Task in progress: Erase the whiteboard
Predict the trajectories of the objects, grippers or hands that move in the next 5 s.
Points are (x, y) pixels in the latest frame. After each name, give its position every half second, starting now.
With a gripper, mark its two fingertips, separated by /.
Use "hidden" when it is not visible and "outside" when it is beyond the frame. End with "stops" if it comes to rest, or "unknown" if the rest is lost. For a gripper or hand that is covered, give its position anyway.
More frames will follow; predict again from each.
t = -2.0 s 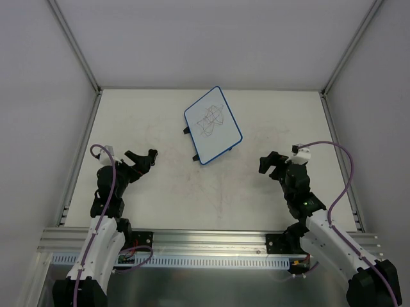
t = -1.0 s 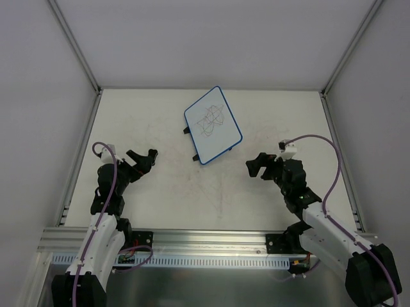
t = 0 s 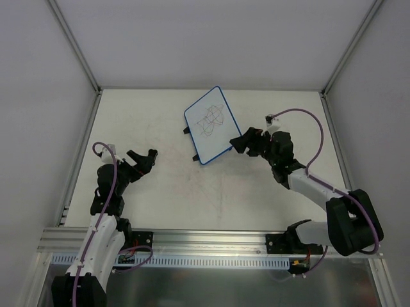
small black eraser: (152, 157) (152, 157) (152, 157) (152, 157) (152, 157) (152, 157) (151, 157) (152, 157) (167, 123) (197, 103) (213, 100)
left gripper: (130, 151)/(151, 161) (130, 150)/(151, 160) (131, 146)/(149, 159) (137, 147)/(153, 158) (145, 158)/(160, 157) (144, 158)/(159, 158) (145, 157)/(158, 158) (146, 157)/(156, 157) (164, 124)/(170, 120) (195, 104)/(200, 100) (210, 101)/(216, 97)
right gripper: (231, 142)/(247, 153) (231, 137)/(243, 147) (231, 136)/(239, 144) (231, 137)/(236, 141) (231, 136)/(234, 140) (231, 136)/(234, 139) (231, 136)/(234, 139) (231, 136)/(234, 139) (230, 136)/(233, 139) stops

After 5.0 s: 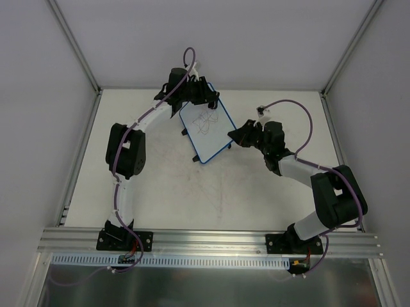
small black eraser: (213, 100) (209, 101) (198, 109) (192, 113) (205, 109) (219, 111) (225, 112) (202, 113) (193, 117) (199, 111) (216, 111)
left gripper: (210, 101)/(217, 97) (206, 102)/(213, 100) (195, 110)/(201, 106) (189, 114)/(195, 110) (202, 111)/(209, 107) (216, 112)/(223, 109) (222, 114)/(229, 110) (199, 114)/(206, 111) (190, 118)/(196, 114) (195, 113)/(202, 109) (213, 113)/(219, 109)

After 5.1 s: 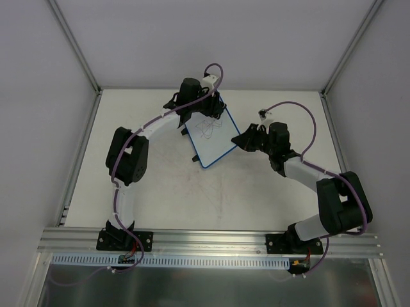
small black eraser: (219, 111) (197, 107) (195, 112) (208, 112) (217, 114) (211, 110) (192, 112) (190, 117) (192, 117) (204, 119) (222, 123)
left gripper: (216, 113)/(223, 109) (193, 109)/(200, 105) (191, 113)/(198, 109) (204, 113)/(211, 110) (214, 115)/(221, 112) (207, 111)/(214, 108) (189, 113)/(195, 110) (187, 117)/(193, 113) (189, 119)/(195, 114) (200, 121)/(207, 117) (218, 125)/(226, 121)

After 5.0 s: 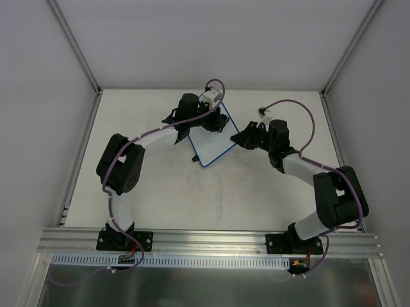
small black eraser: (222, 123) (224, 125) (203, 118) (195, 120) (203, 120) (219, 123) (221, 123) (206, 118) (192, 119) (188, 123) (193, 125)
left gripper: (218, 125)/(225, 121) (221, 127)/(228, 122) (200, 120)/(206, 116) (192, 122)/(198, 118) (200, 122)/(207, 118) (216, 125)/(223, 120) (218, 125)/(225, 120) (203, 120)/(209, 116) (189, 121)/(194, 116) (184, 125)/(190, 120) (190, 127)/(196, 122)

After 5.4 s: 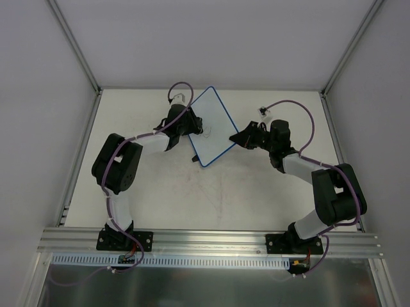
small black eraser: (198, 126) (216, 123) (216, 121) (205, 123) (195, 127) (190, 131) (196, 131) (205, 135) (215, 135) (213, 133) (201, 135)
left gripper: (195, 128)/(201, 123) (213, 125)/(219, 121) (213, 123)/(220, 118) (202, 125)/(208, 120) (192, 129)/(197, 124) (186, 133)/(192, 129) (192, 133)/(199, 129) (202, 137)/(209, 133) (212, 137)/(218, 133) (210, 135)/(216, 131) (197, 137)/(203, 132)

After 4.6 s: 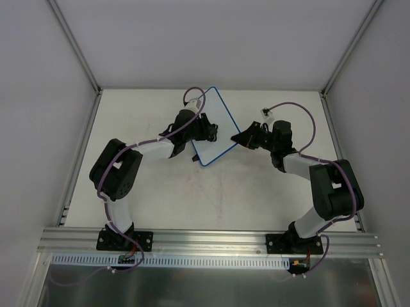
small black eraser: (212, 133) (198, 136) (185, 145) (177, 150) (183, 147) (192, 141) (194, 130) (195, 127) (194, 127) (194, 131) (198, 133)
left gripper: (209, 135)/(215, 130) (195, 138)/(201, 132) (182, 146)/(188, 142) (173, 152)/(180, 147) (179, 149)/(185, 144) (188, 143)/(195, 138) (191, 132)/(197, 127) (192, 129)/(197, 124) (191, 129)/(196, 124) (191, 133)/(197, 128) (195, 135)/(201, 130)

